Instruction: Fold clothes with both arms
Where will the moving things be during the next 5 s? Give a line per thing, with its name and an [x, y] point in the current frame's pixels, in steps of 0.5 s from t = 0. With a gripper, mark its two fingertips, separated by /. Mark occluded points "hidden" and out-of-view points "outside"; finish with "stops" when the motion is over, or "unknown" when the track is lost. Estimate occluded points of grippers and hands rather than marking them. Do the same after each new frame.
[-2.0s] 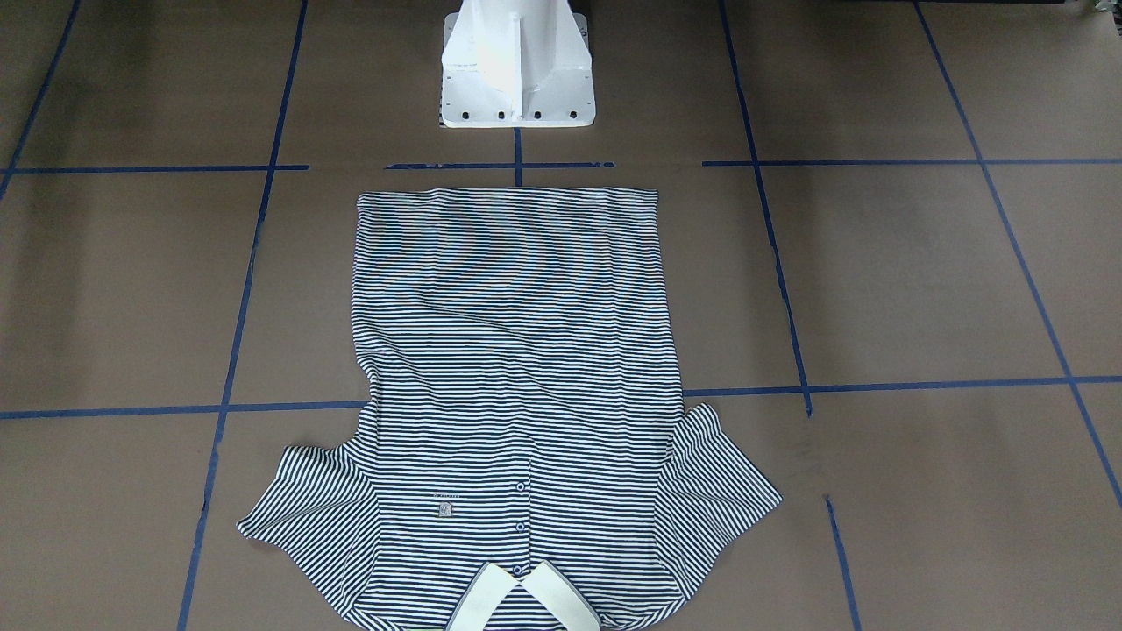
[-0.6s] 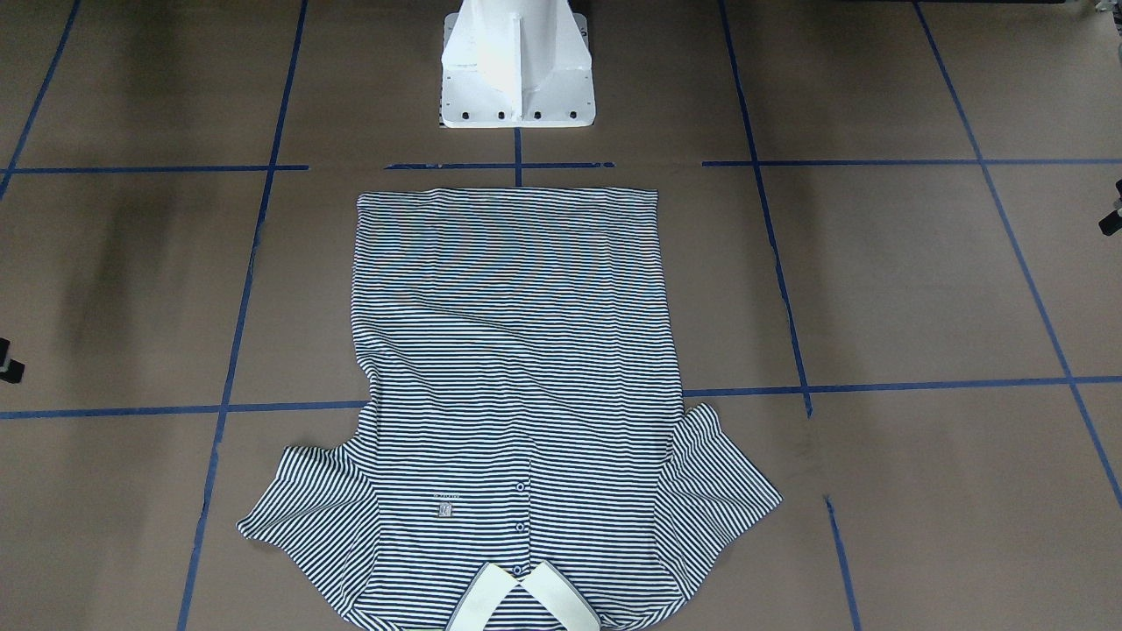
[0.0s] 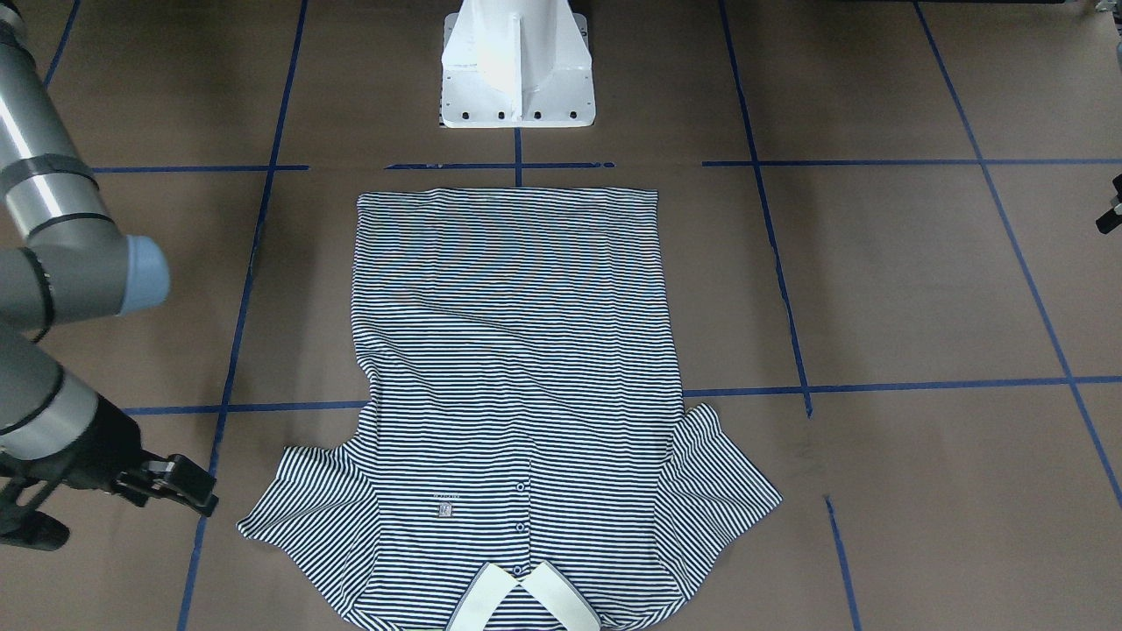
robot's left gripper: outside/[1104, 234] outside/[1102, 232] outside/[1101, 231] outside/[1101, 231] outside/[1102, 231] outside/[1101, 231] outside/[1101, 230] outside/[1101, 230] outside/[1095, 239] [1065, 319]/[1001, 286] [887, 426]/[823, 411]
robot's right gripper: [209, 507]/[146, 500] [263, 539]/[211, 526] [256, 539]/[213, 528] [253, 535]/[226, 528] [265, 531]/[239, 525] [260, 528]/[259, 528] [326, 508]/[325, 508] [413, 523]/[412, 523] [430, 541]/[416, 539] [459, 541]/[401, 533] [433, 501]/[361, 497]

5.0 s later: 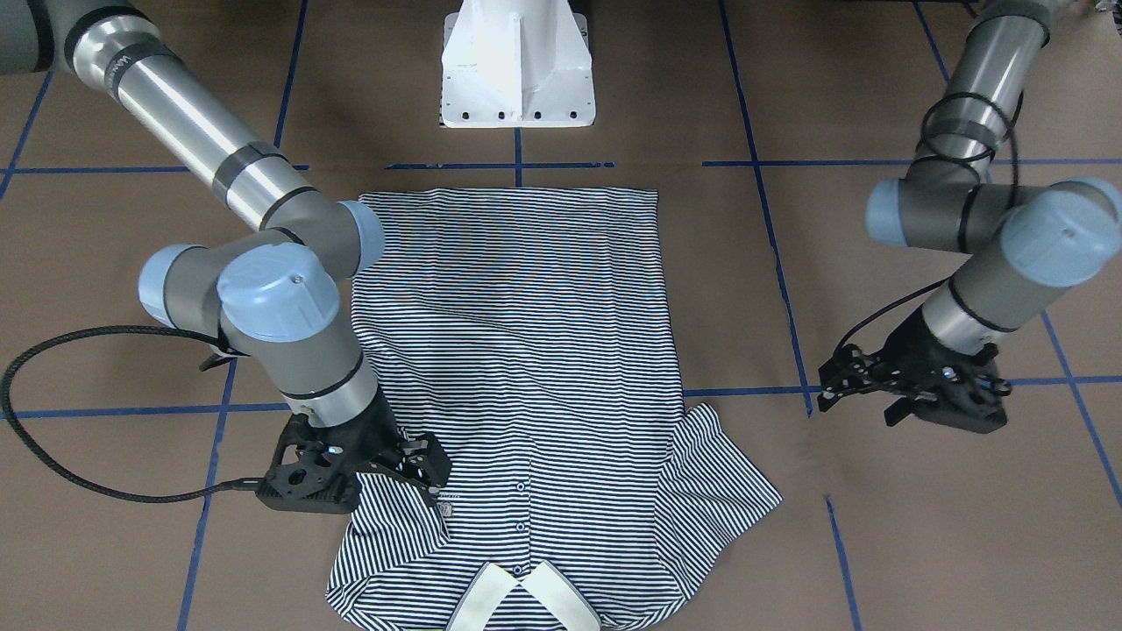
robot's left gripper: [889, 425]/[825, 409] [811, 481]/[756, 474] [813, 509]/[772, 507] [807, 519]/[769, 517] [796, 515]/[760, 512] [790, 512]/[760, 509] [753, 515]/[752, 515] [656, 498]/[654, 498] [612, 485]/[611, 485] [611, 491]/[608, 491] [620, 442]/[581, 439]
robot's right gripper: [434, 502]/[362, 498] [384, 447]/[315, 449] [376, 439]/[309, 441] [378, 437]/[310, 439] [378, 436]/[311, 438] [379, 436]/[312, 437] [379, 436]/[312, 438] [379, 436]/[312, 438] [379, 436]/[312, 438] [381, 433]/[315, 435] [422, 379]/[363, 375]

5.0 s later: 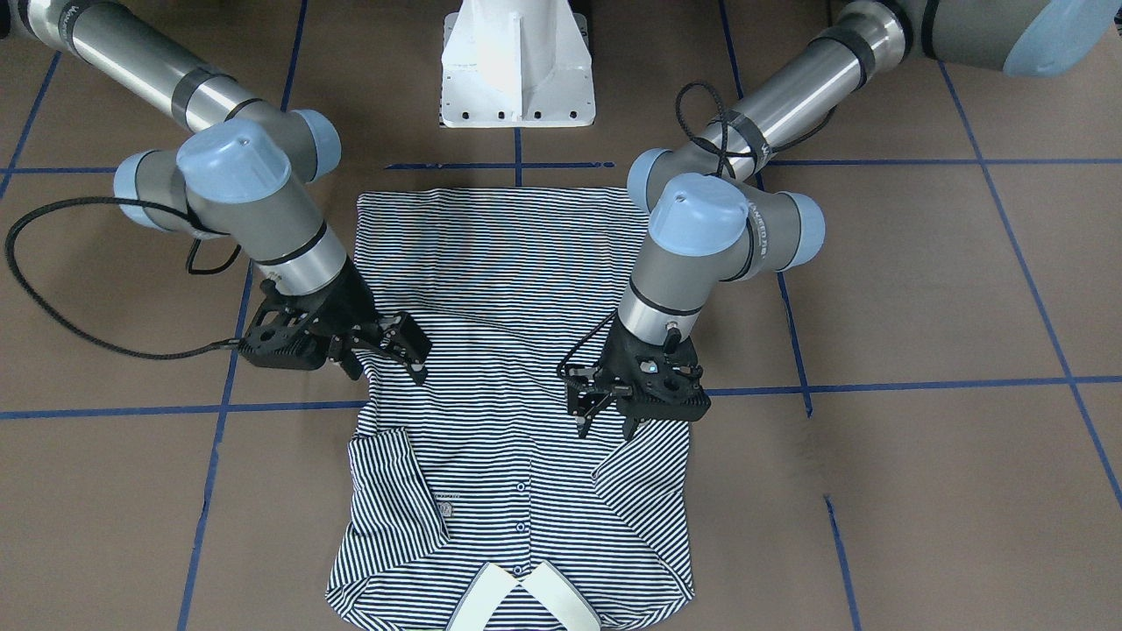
robot's left gripper: [620, 443]/[581, 441] [641, 388]/[600, 381] [650, 374]/[609, 368] [651, 372]/[610, 366] [657, 371]/[616, 366] [661, 372]/[620, 367] [647, 324]/[608, 317] [673, 239]/[639, 236] [678, 209]/[645, 211] [672, 201]/[641, 204] [662, 198]/[633, 201]
robot's right gripper: [422, 381]/[362, 377] [442, 261]/[391, 252] [406, 216]/[369, 199] [396, 207]/[363, 190] [383, 209]/[354, 192] [372, 205]/[365, 200] [372, 192]/[371, 192] [369, 188]/[368, 187] stops

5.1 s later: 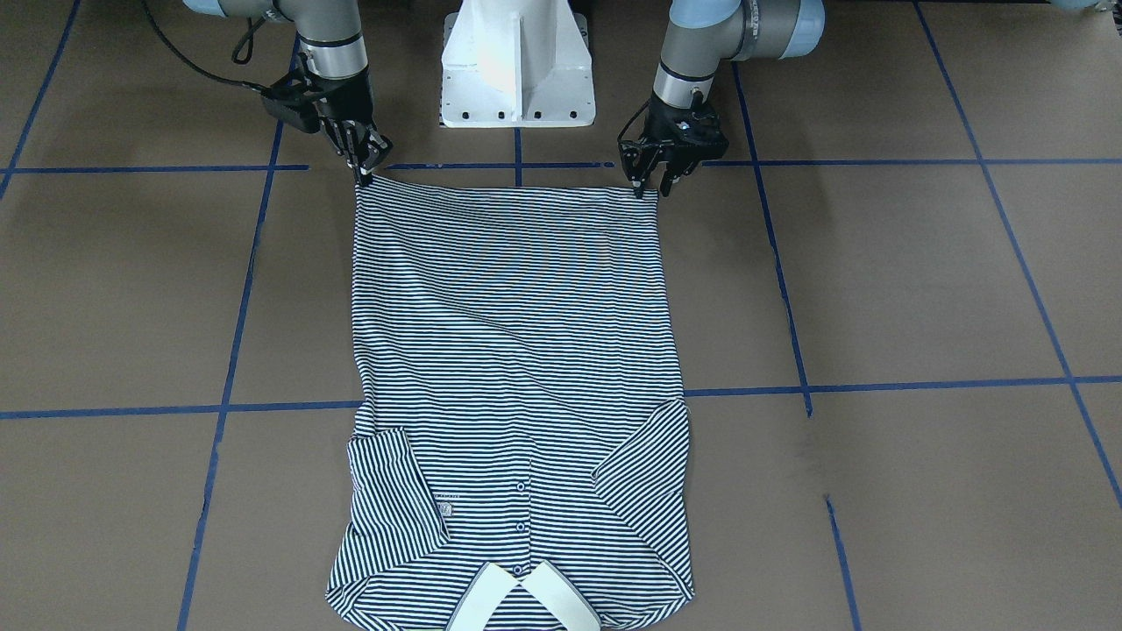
striped polo shirt: [515, 415] [510, 390] [504, 364] [498, 339] [500, 361] [501, 385] [503, 409] [502, 415] stops
robot's left gripper: [662, 200]/[635, 202] [648, 202]/[648, 202] [641, 173]/[640, 173] [631, 109]/[631, 109] [618, 138]/[617, 138] [636, 289]/[636, 289] [682, 399]/[681, 399] [701, 452]/[700, 452] [700, 465]/[700, 466] [689, 468]/[689, 468] [677, 454]/[676, 454]
robot's right gripper: [366, 185]/[365, 185] [366, 185]/[365, 184] [361, 169]/[360, 169] [353, 112]/[352, 111] [354, 137]/[353, 136] [358, 272]/[357, 272] [337, 397]/[336, 397] [332, 464]/[331, 463] [326, 489]/[324, 489] [325, 495]/[323, 495] [336, 475]/[334, 475]

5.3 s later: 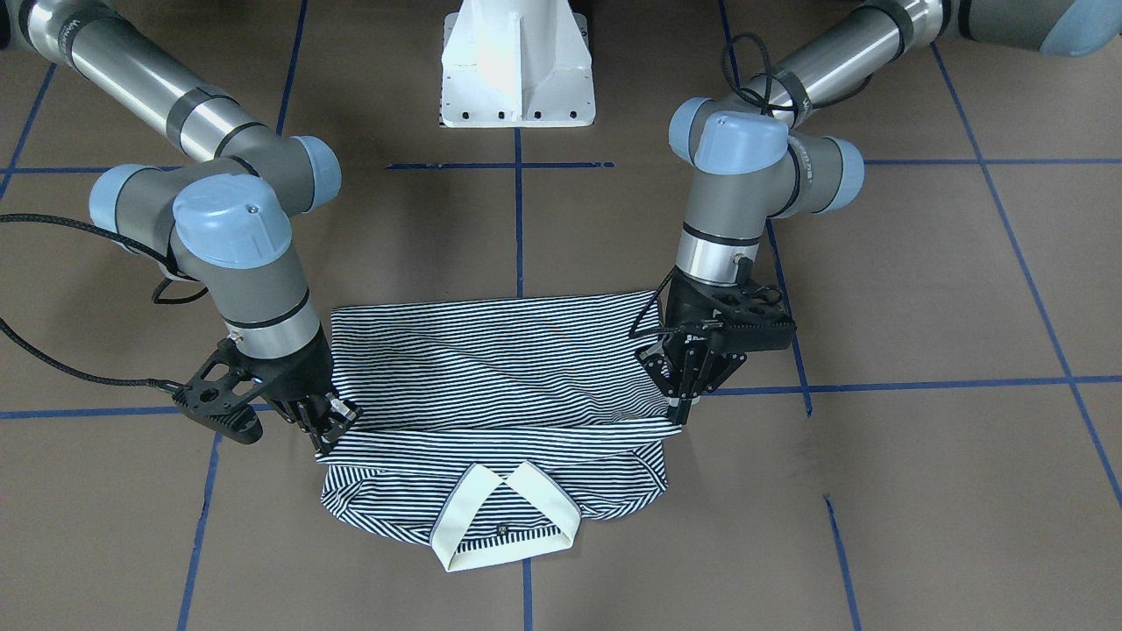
robot's left gripper: [676, 426]/[675, 426] [681, 394]/[680, 394] [691, 407]/[690, 407] [692, 433]/[691, 433] [691, 449]/[690, 449] [690, 453]/[685, 454] [687, 458]/[674, 458] [670, 436]/[657, 436] stops
robot's right gripper: [330, 449]/[329, 448] [314, 427]/[313, 426] [309, 446]/[308, 445] [316, 476]/[315, 476] [323, 483]/[321, 483] [324, 484]/[321, 483] [332, 491]/[307, 478] [342, 434]/[309, 419] [360, 344]/[326, 328] [360, 330]/[327, 314] [358, 329]/[328, 315]

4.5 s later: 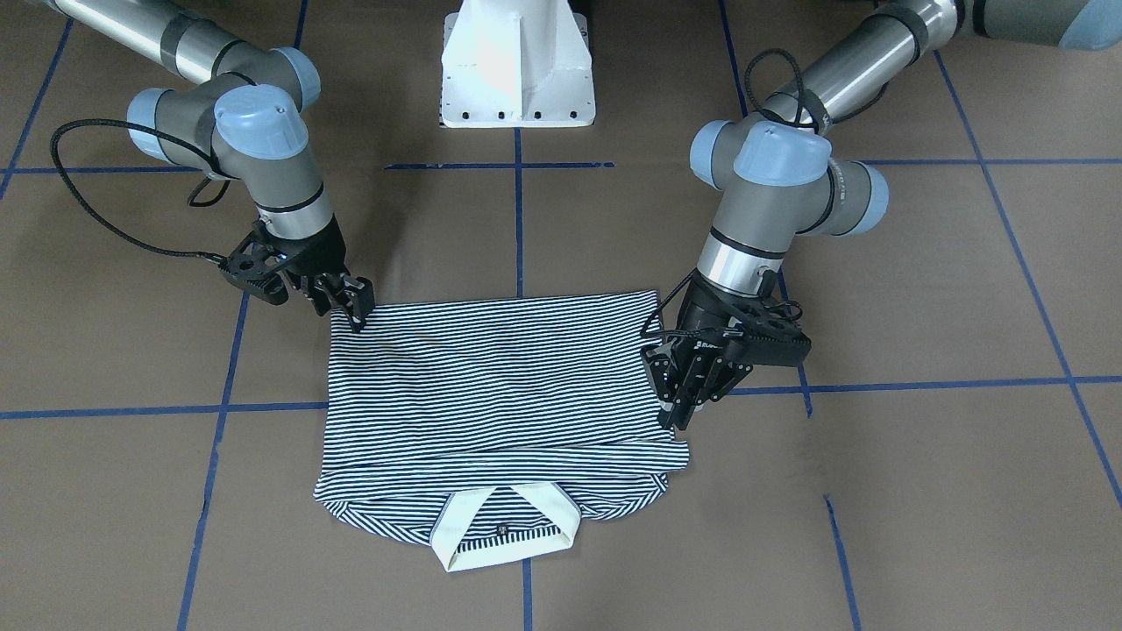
striped polo shirt: [500, 419] [500, 419] [489, 404] [469, 372] [419, 261] [407, 235] stops
robot's left gripper: [676, 432]/[662, 431] [677, 432]/[663, 431] [679, 432]/[665, 431] [676, 431]/[662, 430] [641, 390]/[626, 388] [645, 330]/[626, 328] [616, 280]/[594, 280] [603, 247]/[579, 250] [597, 231]/[571, 234] [597, 231]/[575, 234] [587, 237]/[587, 237]
robot's right gripper: [360, 330]/[327, 314] [357, 329]/[328, 315] [338, 320]/[337, 319] [338, 245]/[337, 245] [350, 108]/[349, 108] [367, 68]/[342, 63] [362, 100]/[316, 89] [361, 114]/[317, 103] stops

